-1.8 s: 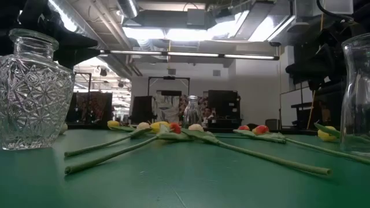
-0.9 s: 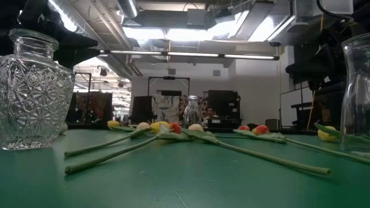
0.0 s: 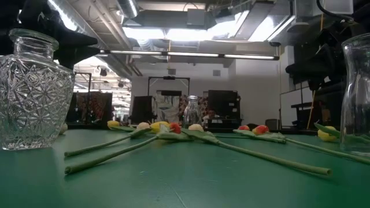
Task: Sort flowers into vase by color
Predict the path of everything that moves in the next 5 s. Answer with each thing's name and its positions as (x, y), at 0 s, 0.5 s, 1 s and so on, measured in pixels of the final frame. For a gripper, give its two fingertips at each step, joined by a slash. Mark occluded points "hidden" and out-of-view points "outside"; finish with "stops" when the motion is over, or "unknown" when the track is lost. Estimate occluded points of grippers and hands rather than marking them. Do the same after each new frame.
robot's left gripper: (100, 51)/(97, 43) (100, 40)/(97, 31) (96, 19)/(93, 9) (109, 26)/(112, 19) (97, 57)/(103, 52) (59, 79)/(69, 76) (43, 97)/(53, 95) (33, 109)/(43, 109) (28, 121)/(39, 120) (20, 129)/(30, 131) (24, 130)/(28, 131)
robot's right gripper: (286, 65)/(285, 66) (285, 64)/(285, 65) (284, 47)/(283, 49) (285, 25)/(284, 27) (286, 23)/(285, 24) (283, 32)/(282, 35) (289, 23)/(283, 34) (288, 28)/(282, 40) (287, 31)/(282, 43) stops

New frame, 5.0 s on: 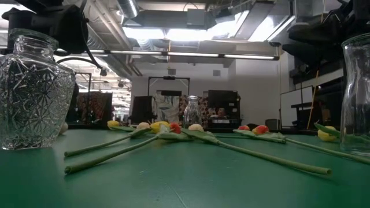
white tulip: (45, 132) (52, 129) (83, 96) (119, 59) (142, 47) (166, 35) (182, 31) (186, 38) (186, 42) (186, 44) (186, 53)
robot's left gripper: (24, 130)/(28, 131) (34, 127)/(34, 127) (79, 95)/(79, 95) (123, 55)/(123, 55) (160, 23)/(160, 23) outside (175, 10)/(175, 10) (186, 24)/(186, 24) (186, 26)/(186, 26) (186, 29)/(186, 29) (186, 38)/(186, 38)

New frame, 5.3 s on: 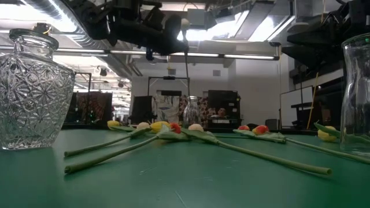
white tulip: (186, 61) (186, 69) (184, 75) (183, 77) stops
robot's left gripper: (186, 49)/(187, 48) (185, 56)/(185, 56) (182, 60)/(186, 58) (172, 58)/(177, 57) (153, 79)/(157, 80) (135, 96)/(141, 95) (122, 106)/(129, 104) (117, 116)/(124, 114) (120, 122)/(127, 120) (121, 127)/(128, 125) (119, 127)/(127, 125)
robot's right gripper: (285, 35)/(281, 46) (285, 36)/(281, 46) (284, 36)/(279, 50) (284, 38)/(279, 53) (283, 41)/(279, 56) stops

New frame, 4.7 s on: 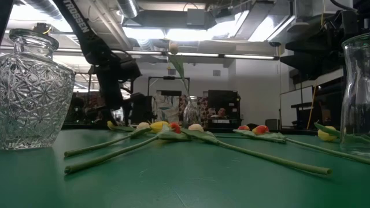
yellow tulip: (125, 128) (126, 127) (127, 126) (128, 125) (133, 92) (131, 45) (115, 14) (88, 0) (60, 3) (65, 13) (65, 16)
cream tulip: (116, 140) (113, 141) (110, 141) (108, 142) stops
robot's left gripper: (119, 127)/(127, 125) (119, 131)/(126, 129) (121, 132)/(123, 131) (128, 125)/(129, 125) (137, 91)/(137, 91) (144, 41)/(145, 41) outside outside outside outside outside

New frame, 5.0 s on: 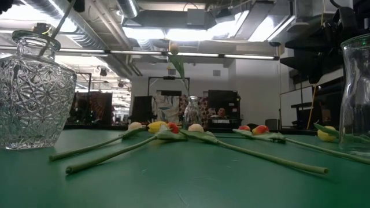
yellow tulip: (65, 16) (62, 17) (59, 18) (57, 19) (56, 24) (55, 29) (54, 35) (54, 35) (54, 35) (55, 34) (57, 32)

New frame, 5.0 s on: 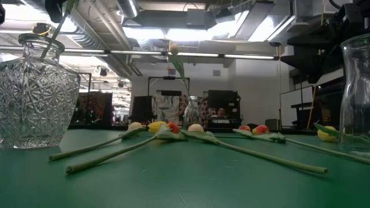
yellow tulip: (57, 32) (58, 32) (60, 32) (66, 31) (69, 30) (69, 31) (68, 31) (66, 30) (66, 30) (64, 31) (61, 34)
robot's left gripper: outside outside outside (96, 3)/outside outside (83, 19)/(92, 3) (83, 31)/(96, 17) (98, 28)/(104, 9) (96, 21)/(105, 12) outside outside

